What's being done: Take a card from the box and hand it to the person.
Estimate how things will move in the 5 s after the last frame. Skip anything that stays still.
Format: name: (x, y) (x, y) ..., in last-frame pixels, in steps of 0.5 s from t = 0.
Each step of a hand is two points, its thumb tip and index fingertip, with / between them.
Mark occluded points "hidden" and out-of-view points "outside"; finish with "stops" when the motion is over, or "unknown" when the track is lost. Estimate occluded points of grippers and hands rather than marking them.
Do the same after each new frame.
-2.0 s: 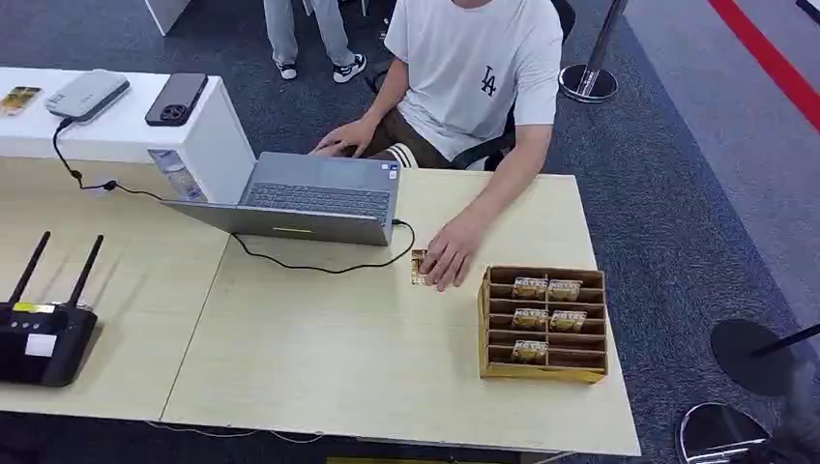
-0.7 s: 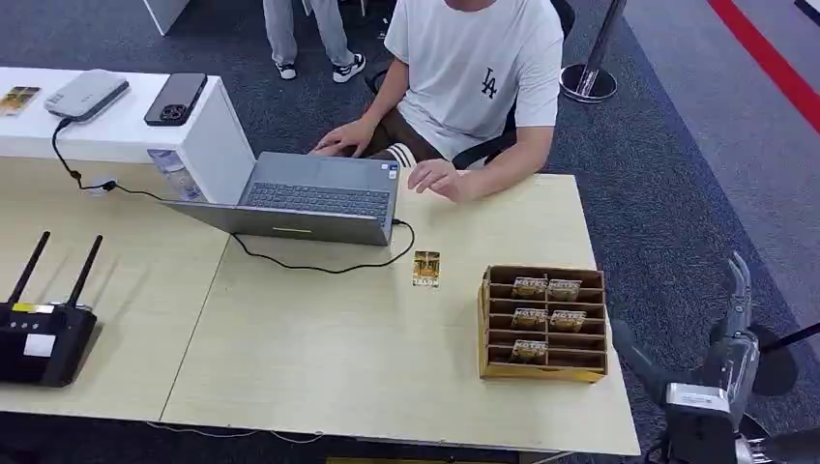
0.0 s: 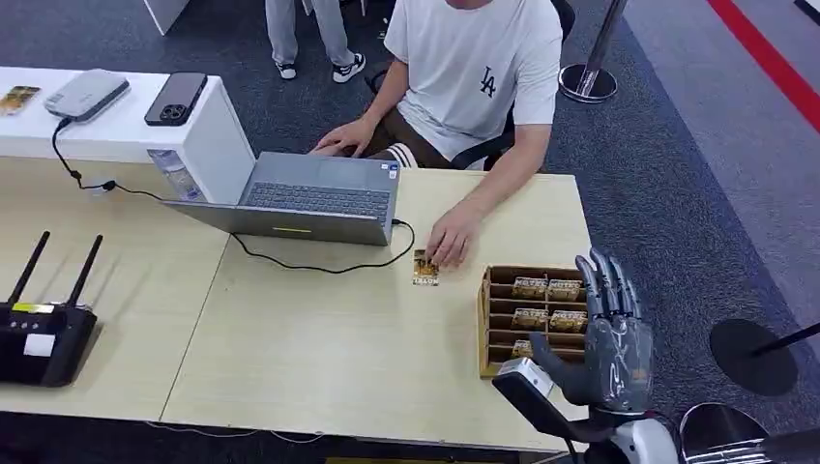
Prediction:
robot hand: (534, 335)/(580, 258) (530, 336)/(560, 280) (525, 337)/(539, 302) (520, 338)/(519, 324) (525, 345)/(524, 330) (527, 359)/(529, 320) (523, 371)/(532, 300) (525, 370)/(534, 314) (528, 368)/(537, 328) (530, 368)/(533, 328) (533, 364)/(541, 328)
human hand on the right: (429, 247)/(427, 261) (429, 249)/(426, 262) (428, 250)/(425, 262) (428, 251)/(424, 263) (424, 252)/(420, 266) (422, 251)/(418, 267) (421, 250)/(417, 267) (418, 251)/(413, 268) stops

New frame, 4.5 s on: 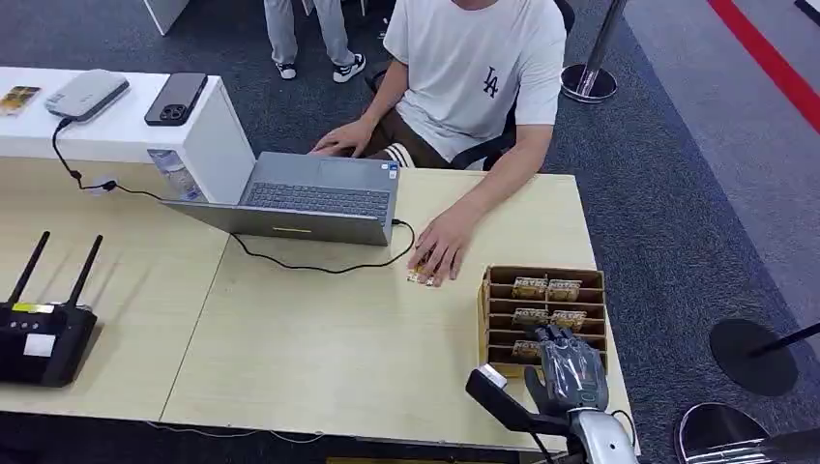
robot hand: (530, 368)/(533, 328) (533, 364)/(541, 328) (530, 364)/(538, 315) (530, 365)/(543, 327) (530, 367)/(539, 333) (529, 370)/(534, 340) (528, 372)/(529, 346) (529, 367)/(529, 348) (530, 363)/(529, 349) (526, 361)/(525, 351) (515, 364)/(515, 353)
human hand on the right: (415, 253)/(409, 269) (415, 253)/(409, 269) (415, 253)/(409, 269) (415, 253)/(409, 269) (416, 252)/(410, 270) (416, 251)/(410, 270) (416, 250)/(411, 270) (416, 250)/(412, 270) (416, 250)/(412, 270) (437, 247)/(426, 266) (489, 240)/(460, 255)

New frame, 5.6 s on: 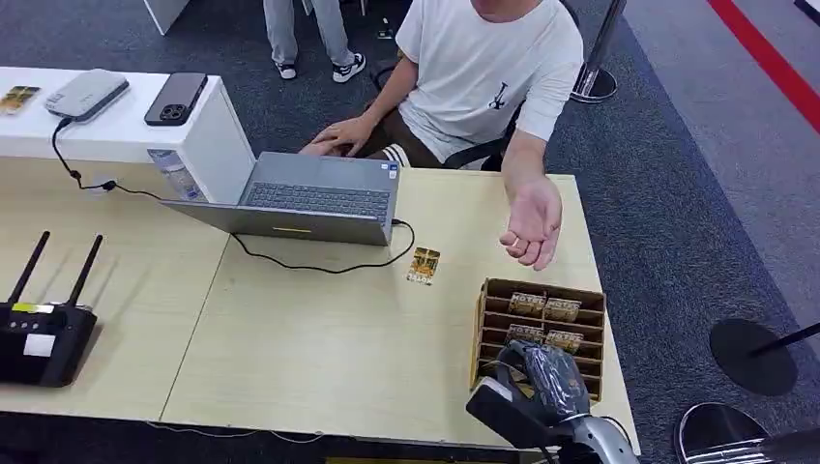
gold hotel card: (507, 367) (505, 355) (504, 344) (504, 340) (508, 319) (533, 285) (542, 280) (543, 281) (548, 270) (543, 257) (536, 248)
robot hand: (501, 367)/(504, 356) (507, 356)/(507, 346) (513, 347)/(511, 338) (516, 343)/(515, 336) (530, 327)/(527, 319) (562, 297)/(561, 288) (570, 291)/(568, 282) (570, 291)/(568, 282) (572, 283)/(572, 272) (564, 267)/(561, 257) (553, 259)/(551, 251)
human hand on the left: (346, 155)/(316, 153) (346, 155)/(316, 153) (346, 155)/(315, 153) (346, 155)/(315, 153) (346, 155)/(315, 153) (346, 155)/(315, 153) (346, 155)/(315, 153) (346, 155)/(315, 153) (345, 155)/(314, 153) (329, 140)/(312, 145) (325, 136)/(312, 144)
human hand on the right: (551, 232)/(501, 241) (544, 230)/(495, 239) (537, 229)/(490, 237) (535, 230)/(490, 238) (534, 229)/(490, 237) (530, 227)/(488, 236) (527, 226)/(486, 235) (528, 226)/(487, 236) (528, 226)/(487, 235) (533, 228)/(487, 239) (529, 236)/(491, 242)

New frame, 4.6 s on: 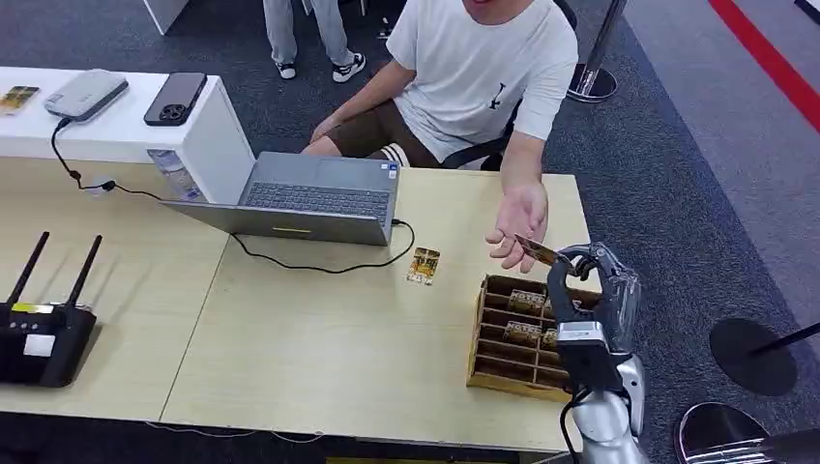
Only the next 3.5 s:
gold hotel card: (542, 254) (534, 246) (533, 250) (510, 225) (487, 200) (438, 238) (422, 260) (422, 259)
robot hand: (561, 264)/(559, 254) (551, 258)/(550, 250) (546, 258)/(545, 250) (535, 264)/(562, 234) (523, 270)/(579, 219) (519, 273)/(586, 213) (527, 270)/(600, 210) (538, 265)/(623, 206)
human hand on the right: (534, 228)/(487, 240) (528, 238)/(492, 242) (525, 240)/(491, 244) (505, 227)/(484, 229) (485, 214)/(478, 214) (448, 239)/(445, 235) (433, 248)/(424, 271) (432, 246)/(422, 261)

